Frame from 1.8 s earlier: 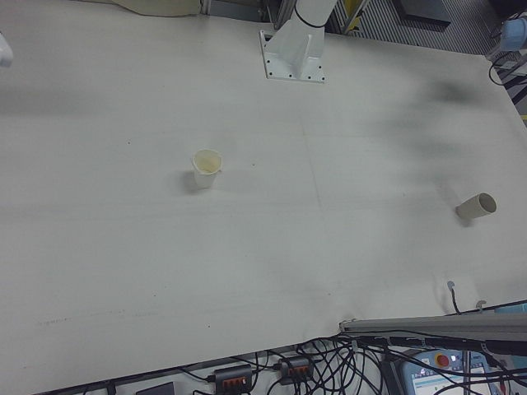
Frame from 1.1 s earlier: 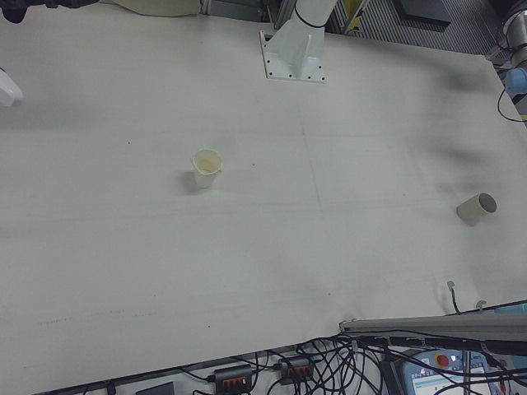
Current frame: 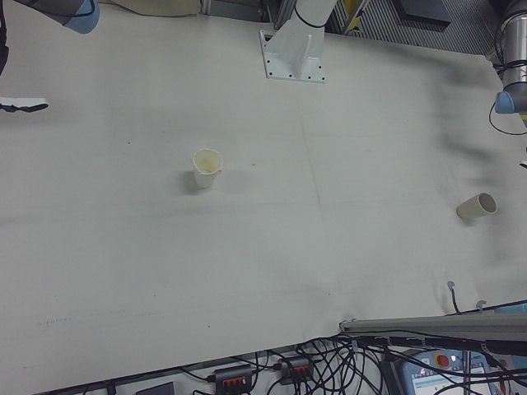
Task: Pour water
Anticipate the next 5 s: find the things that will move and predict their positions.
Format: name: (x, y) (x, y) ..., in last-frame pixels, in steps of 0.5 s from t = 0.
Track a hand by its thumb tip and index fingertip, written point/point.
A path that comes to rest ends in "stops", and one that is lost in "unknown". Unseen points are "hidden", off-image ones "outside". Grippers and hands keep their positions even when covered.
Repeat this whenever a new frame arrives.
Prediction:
gray-beige cup: (476, 207) (476, 207) (476, 207) (476, 206) (476, 205) (476, 205) (475, 204) (485, 200) (495, 195) (500, 188) (504, 182)
left robot hand: (47, 104)/(0, 195) (49, 107)/(0, 198) (51, 111)/(0, 202) (53, 114)/(0, 205) (55, 116)/(0, 207) (57, 118)/(0, 209) (60, 120)/(1, 211) (66, 120)/(9, 212) (87, 122)/(38, 214) (134, 131)/(101, 215) (182, 140)/(165, 217)
right robot hand: (520, 164)/(525, 216) (500, 169)/(518, 223) (480, 175)/(508, 229) (467, 179)/(498, 232) (461, 183)/(489, 230) (459, 189)/(481, 223) (457, 194)/(474, 216) (467, 195)/(481, 210) (477, 192)/(490, 205) (481, 183)/(493, 199) (485, 174)/(497, 193)

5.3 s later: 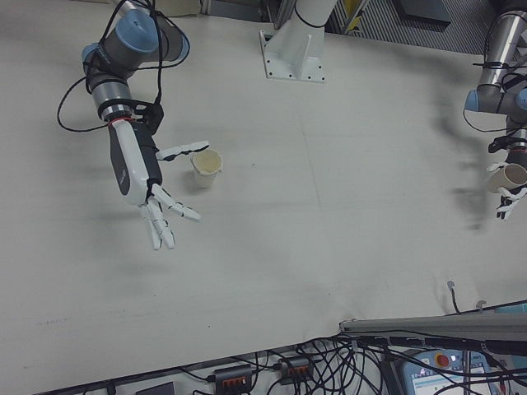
white paper cup: (207, 168) (207, 168) (207, 168) (207, 168) (207, 168) (207, 168) (207, 168) (207, 167) (204, 167) (194, 167) (183, 166)
left robot hand: (207, 145)/(199, 218) (224, 144)/(214, 215) (237, 141)/(225, 211) (211, 130)/(192, 200) (207, 131)/(186, 199) (215, 140)/(195, 204) (219, 143)/(203, 203) (223, 144)/(210, 199) (221, 146)/(212, 193) (209, 149)/(203, 181) (197, 151)/(194, 169)
right robot hand: (487, 170)/(499, 189) (491, 163)/(503, 188) (495, 156)/(507, 188) (496, 156)/(508, 188) (496, 156)/(508, 188) (496, 156)/(509, 188) (496, 156)/(509, 188) (496, 156)/(509, 188) (496, 156)/(509, 188) stops

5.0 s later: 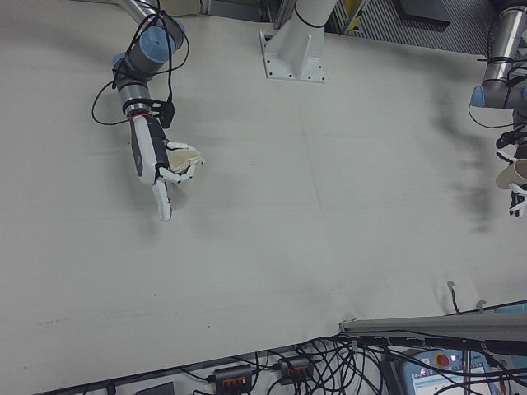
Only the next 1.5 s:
white paper cup: (183, 166) (171, 170) (169, 172) (174, 172)
gray-beige cup: (515, 174) (470, 178) (413, 170) (357, 156)
left robot hand: (196, 151)/(194, 168) (186, 150)/(180, 164) stops
right robot hand: (497, 152)/(510, 185) (451, 152)/(457, 188) (400, 143)/(398, 180) (351, 128)/(342, 165)

